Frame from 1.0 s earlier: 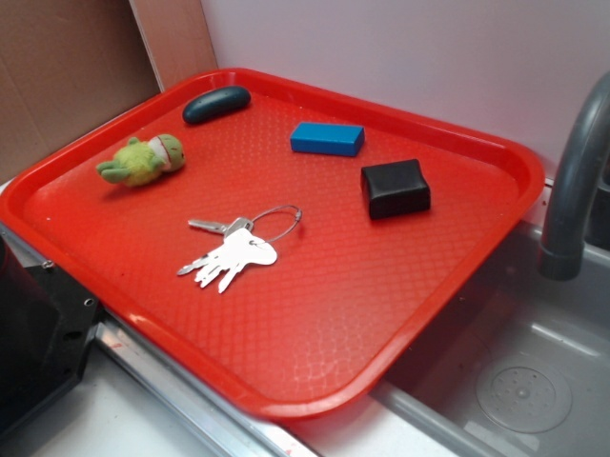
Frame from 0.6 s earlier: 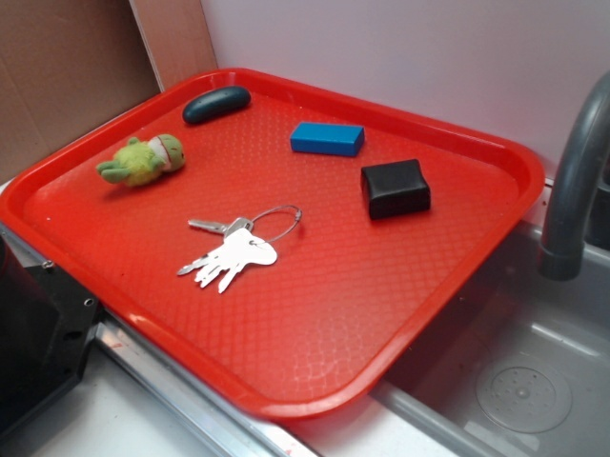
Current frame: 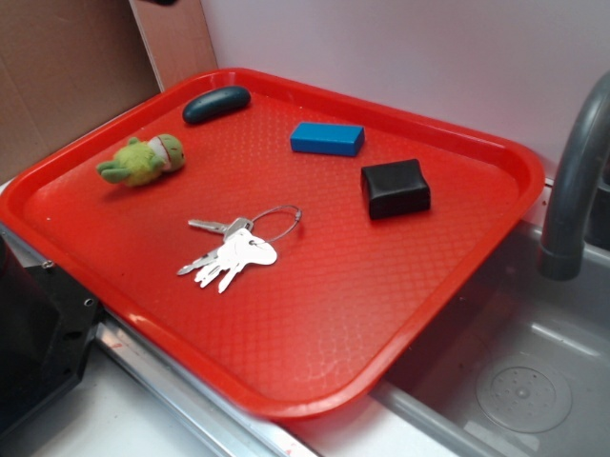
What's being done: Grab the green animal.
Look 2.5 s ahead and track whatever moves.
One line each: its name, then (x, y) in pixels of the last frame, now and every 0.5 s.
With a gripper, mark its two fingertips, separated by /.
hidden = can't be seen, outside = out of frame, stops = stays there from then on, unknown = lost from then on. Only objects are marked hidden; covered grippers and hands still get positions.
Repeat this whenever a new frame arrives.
green plush animal: (142, 160) (142, 160) (139, 158) (130, 155) (122, 151) (115, 148)
robot's right gripper: outside/(164, 7) (180, 86)/(207, 119) (171, 140)/(194, 174) (140, 156)/(159, 189) (138, 178)/(153, 201) (147, 109)/(169, 128)

